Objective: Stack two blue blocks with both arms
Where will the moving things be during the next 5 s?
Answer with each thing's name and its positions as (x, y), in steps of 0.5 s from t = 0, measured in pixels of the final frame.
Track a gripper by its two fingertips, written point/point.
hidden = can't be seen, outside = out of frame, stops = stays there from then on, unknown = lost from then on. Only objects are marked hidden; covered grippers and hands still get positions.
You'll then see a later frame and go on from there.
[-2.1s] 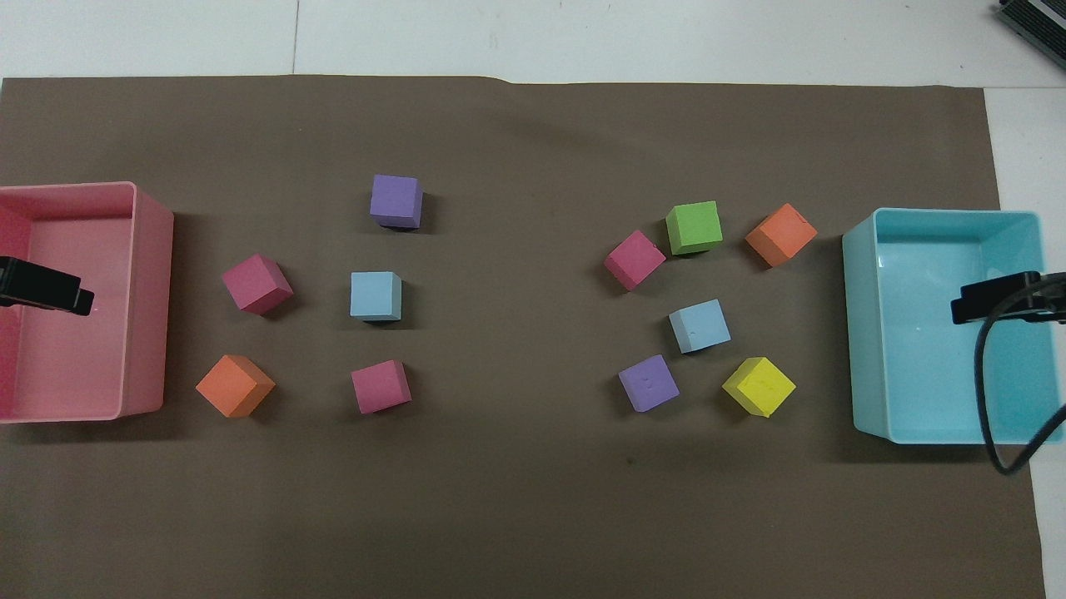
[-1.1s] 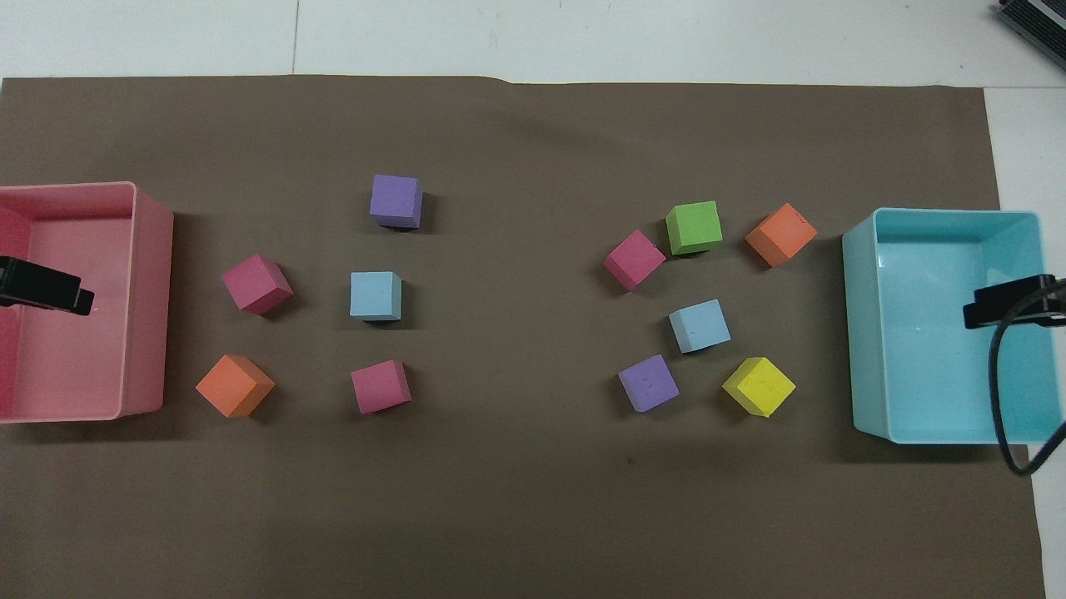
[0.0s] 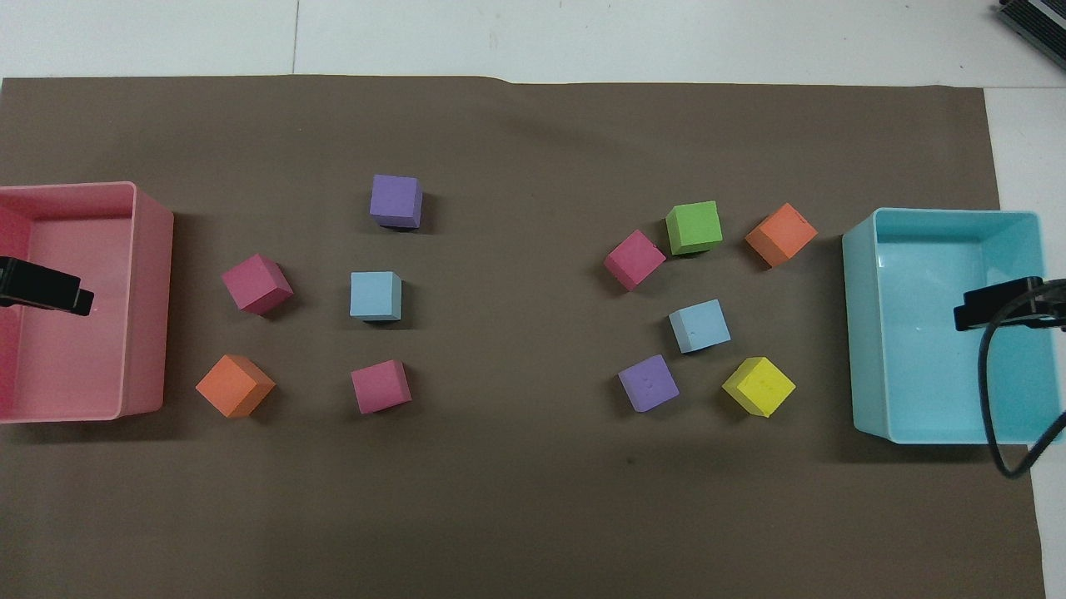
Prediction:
robot's right gripper: (1064, 318)/(966, 318) (1064, 320)/(967, 319) outside/(968, 319) outside/(974, 321) outside/(977, 322) (1047, 319)/(951, 318) (950, 290)/(863, 298) (842, 282)/(767, 292) (779, 295)/(712, 306) (749, 312)/(688, 324) (735, 321)/(678, 334)

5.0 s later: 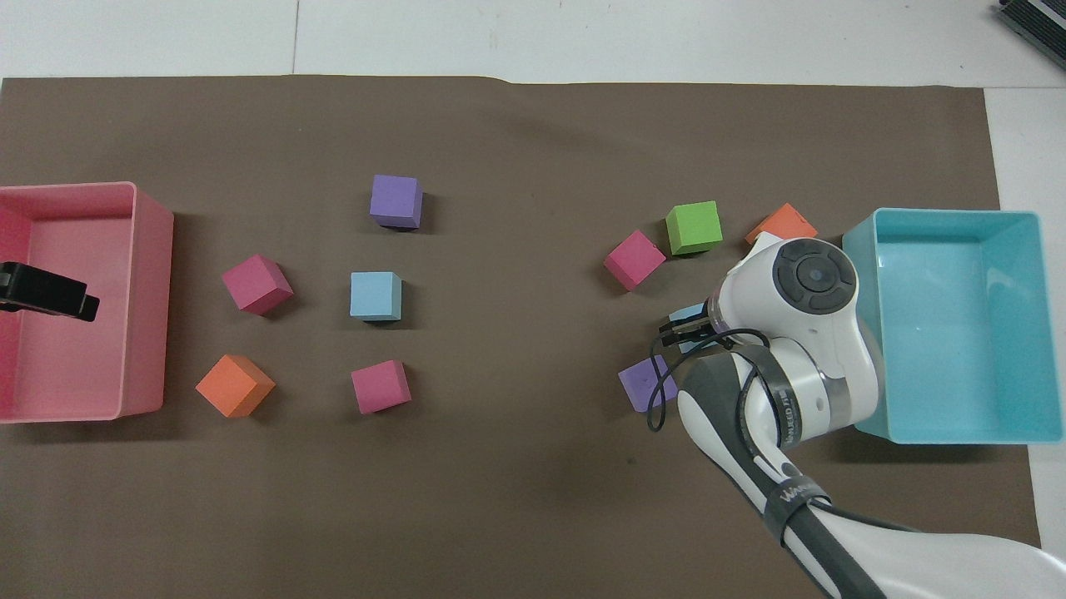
light blue block: (700, 324) (700, 324) (700, 324) (700, 324) (704, 307) (678, 281) hidden hidden hidden hidden hidden
robot's right gripper: (735, 320)/(678, 333) (735, 331)/(679, 347) (730, 336)/(676, 349) (719, 339)/(687, 347) (724, 324)/(693, 328) (693, 302)/(659, 303) (614, 299)/(579, 297) (542, 315)/(510, 313) (518, 322)/(487, 322) (525, 336)/(495, 338) (524, 334)/(495, 337)

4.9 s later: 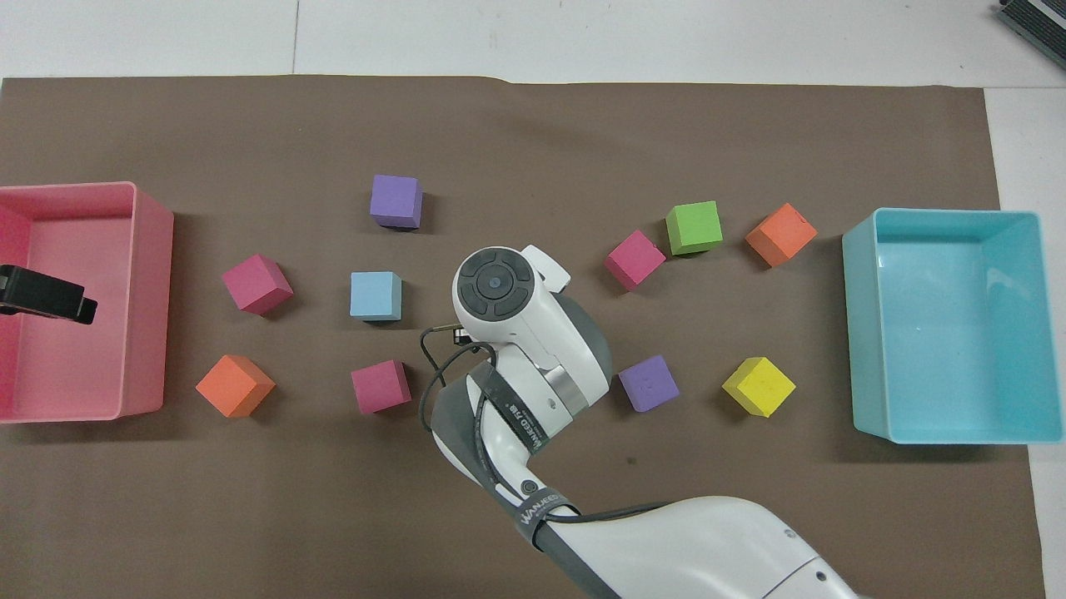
robot's left gripper: (79, 311)/outside (79, 311)/outside (79, 311)/outside (79, 311)/outside (79, 311)/outside (101, 308)/(6, 300) (243, 287)/(159, 277) (325, 289)/(252, 280) (388, 292)/(325, 287) (399, 287)/(339, 283) (401, 296)/(343, 292)
robot's right gripper: (525, 335)/(495, 338) (535, 332)/(486, 336) (546, 310)/(483, 313) (593, 279)/(527, 272) (596, 294)/(538, 280) (603, 305)/(555, 294) (571, 314)/(564, 312) (569, 319)/(568, 319) stops

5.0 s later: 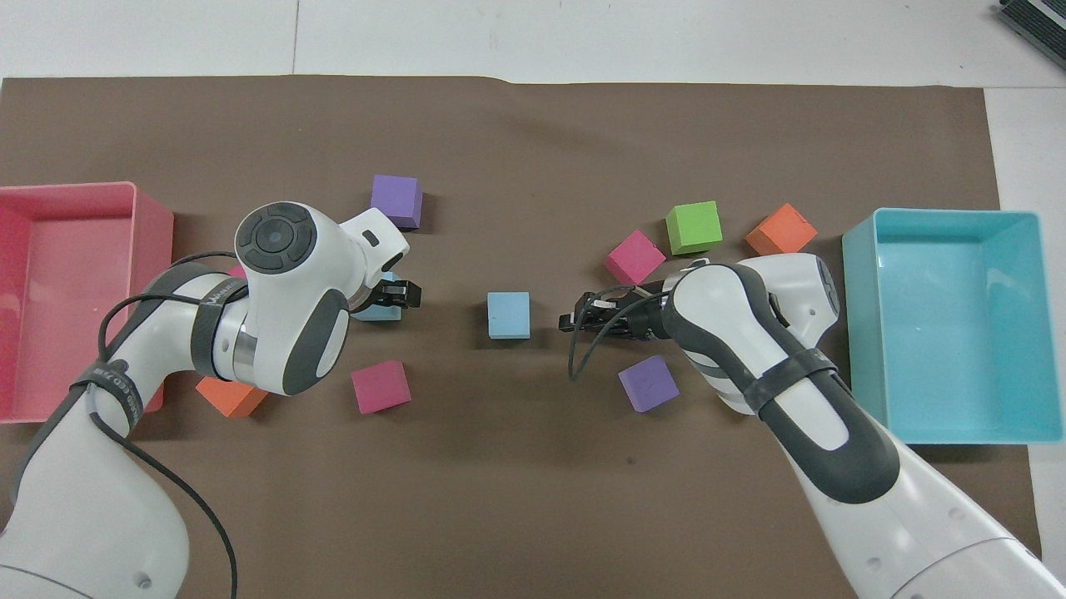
light blue block: (375, 296) (375, 296) (375, 296) (375, 286) (393, 279) (457, 284) (491, 289) (504, 297) (506, 304) stops
robot's left gripper: (401, 295)/(343, 292) (403, 298)/(345, 296) (394, 296)/(358, 296) (393, 286)/(357, 287) (408, 279)/(369, 281) (474, 286)/(435, 290) (512, 287)/(473, 291) (523, 298)/(484, 301) (523, 303)/(485, 306) stops

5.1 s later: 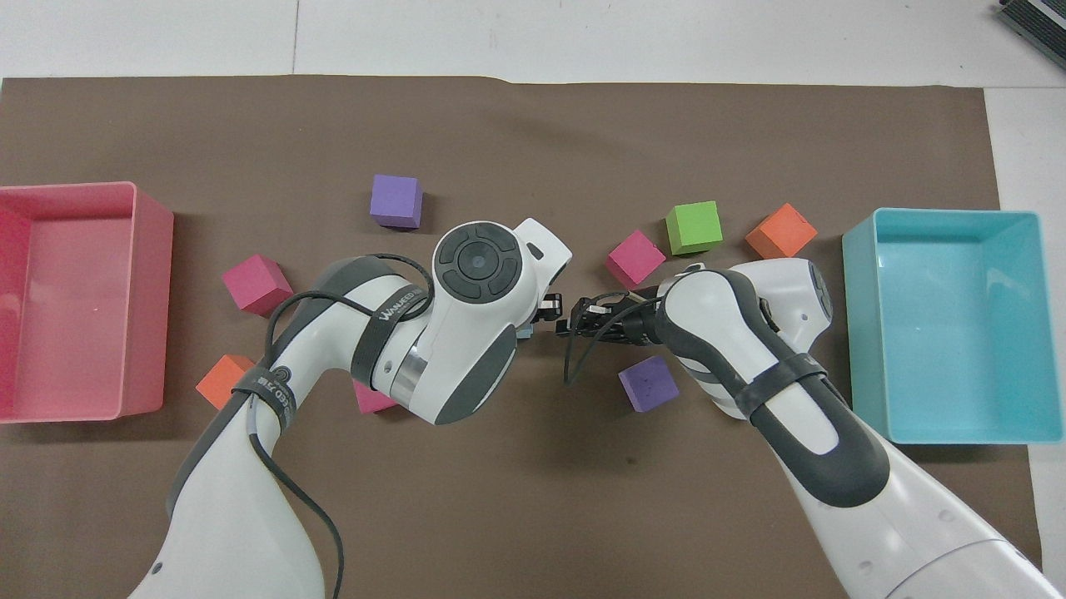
robot's left gripper: (528, 310)/(490, 312) (528, 310)/(490, 312) (528, 310)/(490, 313) (537, 308)/(476, 312) (542, 297)/(478, 301) (502, 295)/(432, 300) (369, 294)/(293, 294) (227, 262)/(147, 257) (119, 268)/(32, 263) (127, 306)/(40, 295) (129, 318)/(40, 303)
robot's right gripper: (560, 328)/(560, 328) (560, 328)/(560, 328) (560, 328)/(560, 328) (560, 328)/(560, 328) (560, 328)/(560, 328) (563, 320)/(563, 320) (600, 310)/(589, 306) (671, 295)/(617, 289) (757, 266)/(690, 273) (846, 251)/(772, 252) (946, 260)/(864, 254)

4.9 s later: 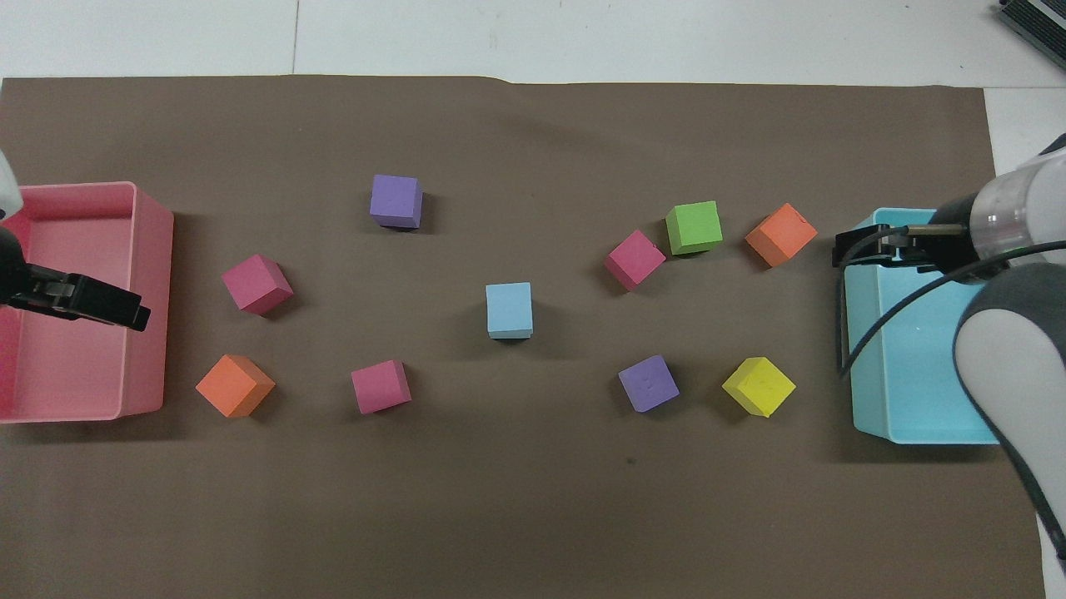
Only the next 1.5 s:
robot's left gripper: (133, 317)/(44, 304) (128, 313)/(38, 298) (129, 294)/(38, 279) (128, 298)/(37, 283)
robot's right gripper: (925, 261)/(845, 255) (1025, 263)/(930, 259) (1030, 296)/(935, 292) (1029, 301)/(933, 298)

